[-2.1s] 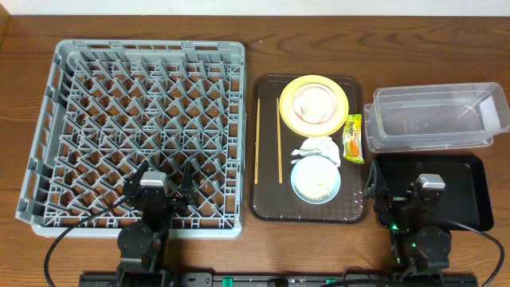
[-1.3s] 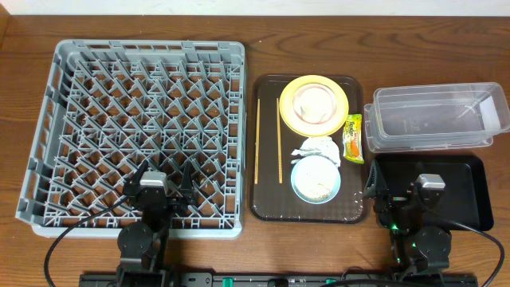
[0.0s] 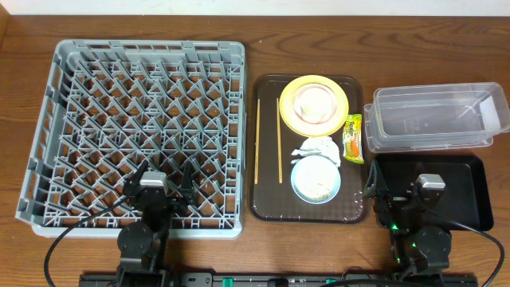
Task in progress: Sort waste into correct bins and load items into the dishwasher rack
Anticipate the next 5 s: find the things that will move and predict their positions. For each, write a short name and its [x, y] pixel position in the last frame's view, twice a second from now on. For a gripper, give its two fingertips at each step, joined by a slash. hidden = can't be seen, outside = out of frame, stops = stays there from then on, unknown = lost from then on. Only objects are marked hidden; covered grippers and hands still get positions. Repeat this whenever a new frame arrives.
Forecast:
left gripper: [145, 162]/[188, 163] [148, 162]/[190, 163] [159, 161]/[199, 166] [162, 157]/[202, 162] [156, 141]/[194, 141] [237, 108]/[239, 123] [264, 122]/[275, 138] [274, 128]/[292, 136] [275, 130]/[290, 136] [275, 132]/[288, 136] [271, 126]/[279, 129]

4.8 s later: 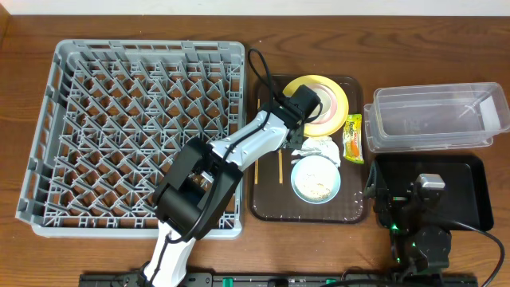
first wooden chopstick: [280, 140] [267, 128] [238, 112] [228, 124] [226, 130] [226, 135] stops
left gripper: [277, 132]/[285, 136] [265, 118]/[271, 121] [235, 105]/[241, 107] [226, 114]/[232, 115] [224, 119]/[231, 121] [223, 121]/[236, 125] [234, 119]/[252, 126] [248, 122]/[270, 130] [264, 131]/[284, 139] [263, 134]/[286, 144] [258, 135]/[285, 147]

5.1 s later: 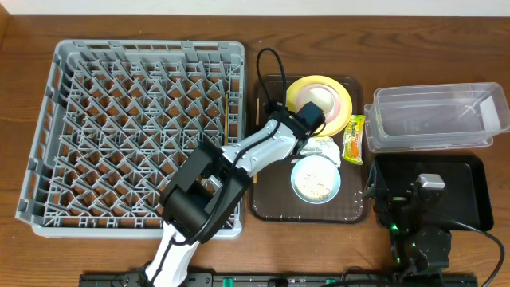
second wooden chopstick: [257, 141] [263, 143] [266, 143] [266, 143] [266, 143] [267, 144] [269, 144] [264, 139] [239, 116] [231, 124] [231, 132]
left gripper: [257, 136]/[285, 147] [262, 137]/[285, 147] [265, 133]/[286, 143] [264, 134]/[283, 142] [262, 137]/[278, 144] [263, 139]/[275, 144] [266, 141]/[273, 144] [262, 135]/[268, 138] [236, 111]/[242, 112] [229, 118]/[235, 119] [225, 121]/[234, 124]

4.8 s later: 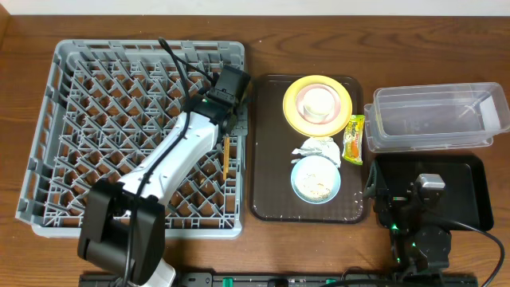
left gripper: [226, 123]/[233, 124] [223, 119]/[237, 123] [232, 127]/[251, 133] [265, 151]/[284, 161] [236, 139]/[255, 147] [180, 120]/[190, 143] stops
right gripper: [375, 162]/[419, 163] [375, 162]/[419, 163] [375, 162]/[419, 163] [375, 162]/[419, 163] [375, 162]/[419, 163] [366, 167]/[406, 162] [360, 156]/[384, 156] [333, 171]/[352, 159] [310, 189]/[327, 175] [303, 195]/[314, 187] [306, 195]/[313, 189]

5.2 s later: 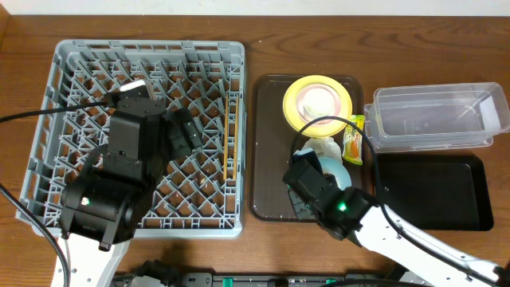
light blue bowl: [326, 177] [362, 178] [410, 182] [432, 182] [431, 177] [445, 175] [451, 175] [454, 175] [448, 169] [413, 147] [329, 155]
rice food scraps: hidden hidden hidden [432, 194] [429, 199] [436, 203] [437, 203] stops
right gripper: [308, 195]/[314, 190] [344, 196]/[351, 191] [399, 192]/[405, 186] [427, 181]/[431, 175] [438, 173]/[441, 167] [458, 173]/[463, 167] [466, 174]/[471, 169] [468, 174]/[473, 169] [461, 167]/[465, 161] [415, 141]/[418, 134] [316, 152]/[321, 145]

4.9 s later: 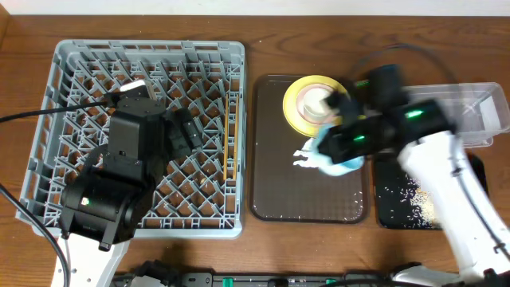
light blue bowl: [339, 150] [288, 175] [287, 191] [290, 193] stops
crumpled white napkin: [320, 155] [320, 155] [320, 155] hidden [320, 155] [320, 155] [320, 155] [319, 154] [321, 147] [328, 133] [390, 116]
right gripper: [328, 146]/[331, 139] [271, 177]/[277, 171] [268, 187]/[274, 182] [288, 172]/[301, 162] [316, 160]/[335, 153] [319, 160]/[338, 153] [317, 161]/[335, 154] [318, 160]/[331, 155] [326, 155]/[332, 151] [338, 143]/[344, 139] [399, 127]/[405, 125]

